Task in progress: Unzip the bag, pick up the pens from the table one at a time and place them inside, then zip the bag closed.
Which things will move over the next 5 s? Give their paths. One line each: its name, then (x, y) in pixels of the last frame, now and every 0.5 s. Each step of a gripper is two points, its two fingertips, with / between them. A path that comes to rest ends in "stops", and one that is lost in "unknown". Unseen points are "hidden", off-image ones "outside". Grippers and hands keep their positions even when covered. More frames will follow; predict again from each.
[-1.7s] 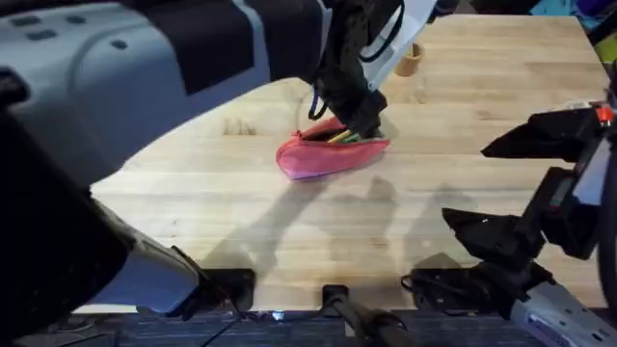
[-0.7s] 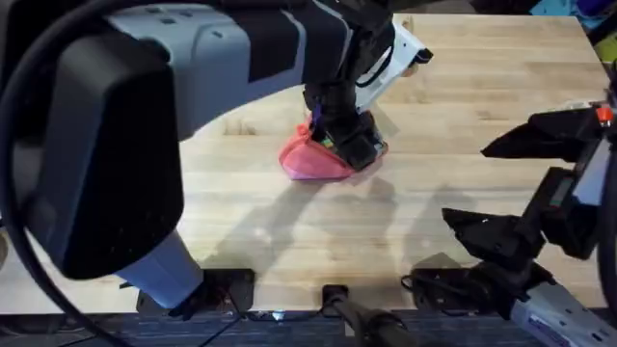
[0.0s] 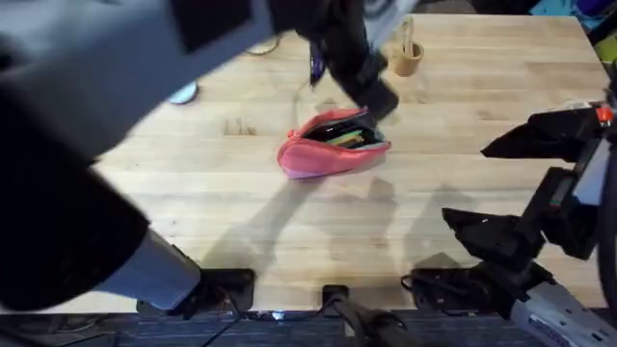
black pen: (312, 70) (312, 70) (312, 70) (312, 70) (312, 70) (312, 70) (312, 70) (312, 70) (309, 68) (312, 55) (325, 56)
robot's left gripper: (342, 73)/(374, 107) outside/(356, 22) (307, 26)/(349, 39) (305, 45)/(343, 57) (293, 51)/(329, 61) (293, 56)/(328, 66) (296, 66)/(326, 73) (314, 70)/(315, 71) (308, 69)/(308, 69) (305, 52)/(305, 52) (327, 47)/(327, 47)

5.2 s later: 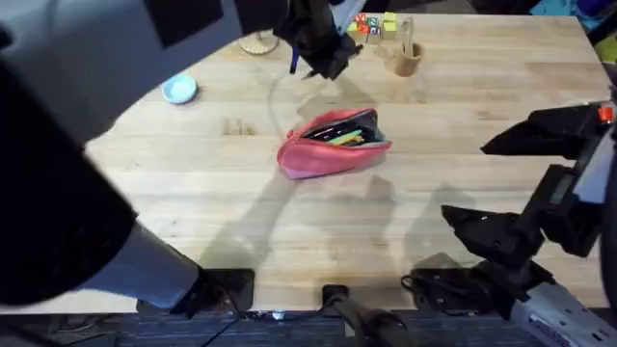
black pen: (333, 63) (346, 92) (359, 121) (348, 127) (342, 130) stops
robot's left gripper: (329, 63)/(329, 63) (350, 76)/(350, 76) (348, 126)/(348, 126) (344, 140)/(344, 141) (336, 143)/(337, 144) (334, 135)/(335, 135) (325, 131)/(327, 135) (317, 118)/(335, 153) (316, 107)/(336, 144) (271, 84)/(300, 125) (206, 70)/(248, 115)

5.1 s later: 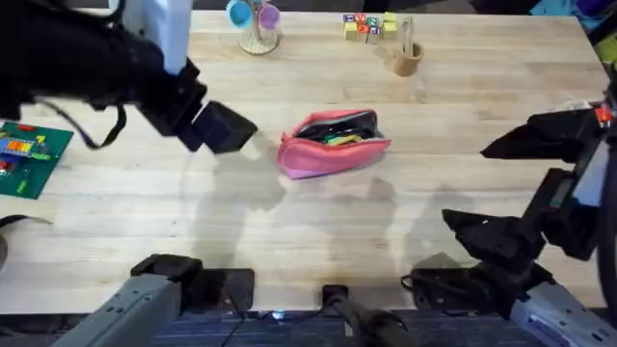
robot's left gripper: (201, 74)/(246, 118) (211, 122)/(250, 158) (241, 122)/(273, 161) (249, 132)/(277, 172) (243, 158)/(264, 204) (232, 153)/(255, 199) stops
robot's right gripper: (445, 207)/(482, 152) (445, 207)/(482, 152) (445, 206)/(482, 151) (443, 201)/(481, 145) (441, 191)/(481, 135) (427, 181)/(463, 128) (372, 163)/(394, 114) (321, 161)/(332, 112) (290, 147)/(301, 95) (285, 141)/(295, 90) (277, 151)/(288, 110)

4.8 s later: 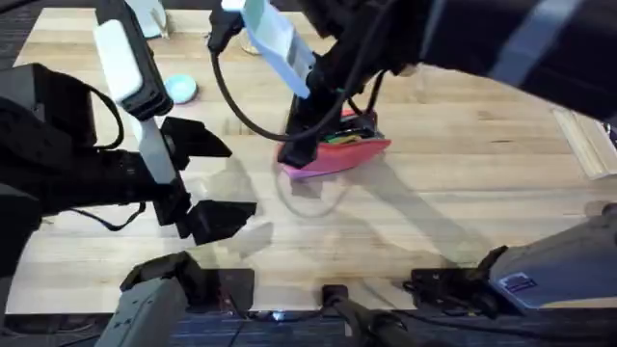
robot's left gripper: (232, 154)/(254, 200) (232, 154)/(254, 200) (232, 154)/(254, 200) (232, 154)/(254, 200) (232, 154)/(254, 200) (232, 154)/(254, 200) (231, 149)/(254, 195) (246, 133)/(264, 172) (268, 125)/(279, 162) (283, 126)/(290, 161) (285, 127)/(289, 146)
robot's right gripper: (282, 151)/(292, 108) (272, 151)/(285, 111) (275, 143)/(283, 124) (277, 139)/(279, 135) (277, 136)/(277, 136) (277, 135)/(277, 135) (282, 126)/(282, 126) stops

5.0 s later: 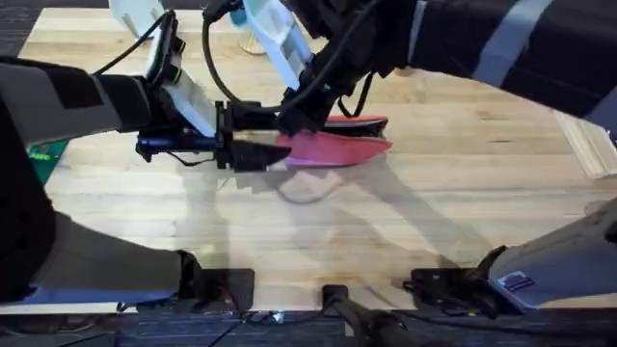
robot's left gripper: (285, 127)/(289, 146) (286, 136)/(286, 136) (287, 134)/(287, 135) (289, 131)/(289, 132) (290, 133)/(290, 133) (291, 135)/(291, 135) (290, 138)/(290, 138) (291, 139)/(291, 139) (289, 140)/(289, 140) (287, 135)/(289, 144) (286, 122)/(292, 158)
robot's right gripper: (281, 123)/(281, 123) (280, 126)/(280, 126) (287, 118)/(287, 118) (296, 112)/(297, 111) (321, 107)/(321, 107) (347, 110)/(347, 110) (391, 99)/(391, 99) (395, 116)/(395, 116) (405, 122)/(412, 117) (417, 99)/(456, 73) (407, 100)/(445, 69)

